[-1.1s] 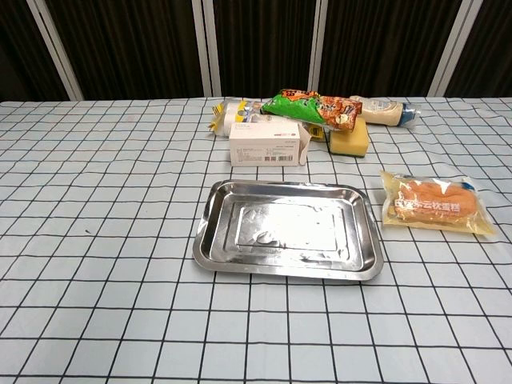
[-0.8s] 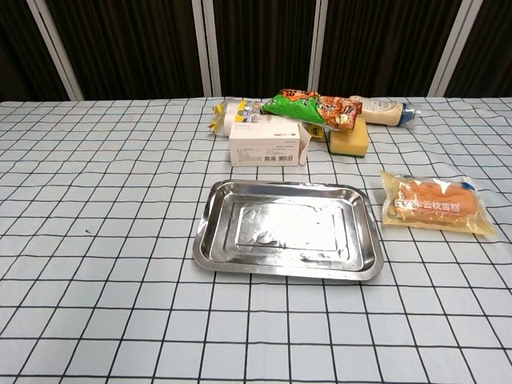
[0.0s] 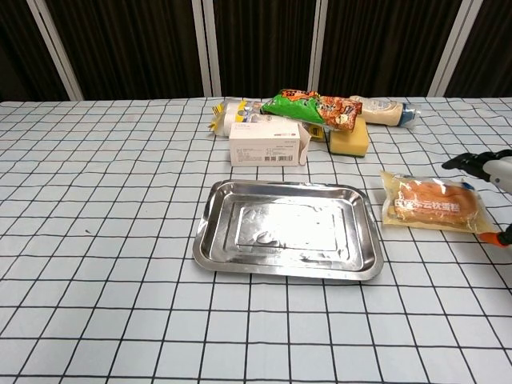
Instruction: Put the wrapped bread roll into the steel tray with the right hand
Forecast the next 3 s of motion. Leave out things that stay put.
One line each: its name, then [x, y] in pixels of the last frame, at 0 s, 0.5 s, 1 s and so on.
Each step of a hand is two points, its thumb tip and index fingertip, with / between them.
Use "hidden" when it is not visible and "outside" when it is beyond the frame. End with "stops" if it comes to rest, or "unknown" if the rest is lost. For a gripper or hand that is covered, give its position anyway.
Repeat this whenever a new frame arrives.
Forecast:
wrapped bread roll: [435, 204] [435, 204] [419, 197] [364, 175] [297, 178] [263, 210] [261, 210]
steel tray: [288, 230] [288, 230] [277, 231] [232, 237] stops
right robot hand: [482, 237]/[443, 166] [451, 228]/[417, 162] [429, 214]/[415, 170] [376, 194]/[359, 148] [312, 194]/[288, 143] [289, 216]/[249, 141] [323, 199]/[284, 118]

